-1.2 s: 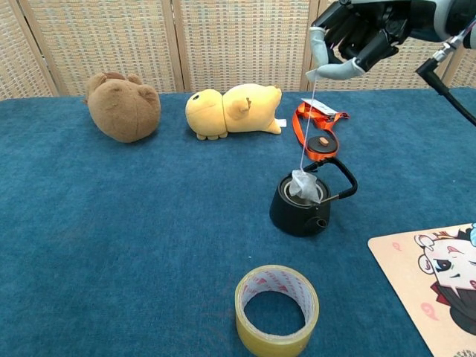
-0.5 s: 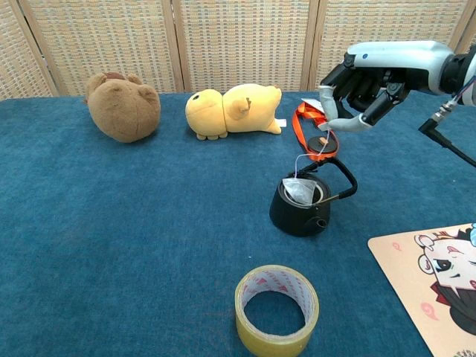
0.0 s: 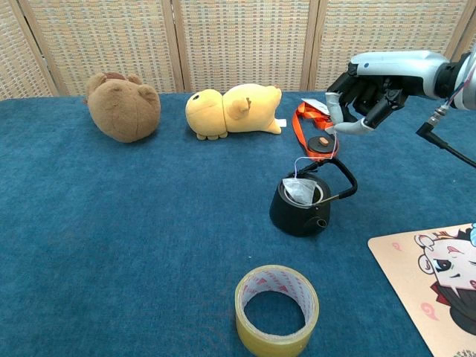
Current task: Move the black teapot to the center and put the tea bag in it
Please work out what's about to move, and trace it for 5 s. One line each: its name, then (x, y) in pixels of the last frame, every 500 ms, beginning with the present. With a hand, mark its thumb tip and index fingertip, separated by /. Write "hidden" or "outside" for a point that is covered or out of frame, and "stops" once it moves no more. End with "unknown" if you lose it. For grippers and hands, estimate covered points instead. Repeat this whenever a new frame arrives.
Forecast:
white tea bag: (300, 190) (300, 190) (300, 190) (300, 190) (300, 190) (300, 190) (300, 190) (300, 191) (303, 196) (302, 200) (301, 202)
five-fingered robot hand: (335, 128)/(338, 123) (330, 120)/(333, 115) (333, 114)/(336, 109) (340, 125)/(308, 67) (340, 127)/(304, 86) (336, 134)/(298, 139) (330, 156)/(292, 166) (329, 173)/(293, 182) (335, 186)/(300, 196) (335, 191)/(302, 200) (338, 166)/(302, 175)

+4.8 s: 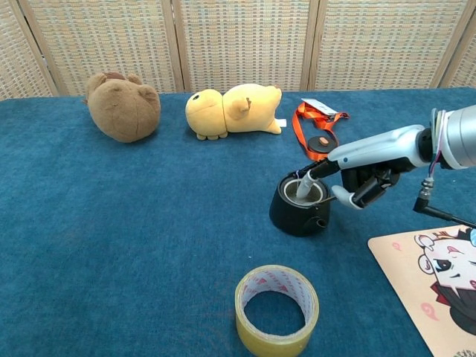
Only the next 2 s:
five-fingered robot hand: (334, 188)/(300, 196) (345, 134)/(305, 142) (388, 89)/(355, 75) (460, 47)/(445, 30) outside

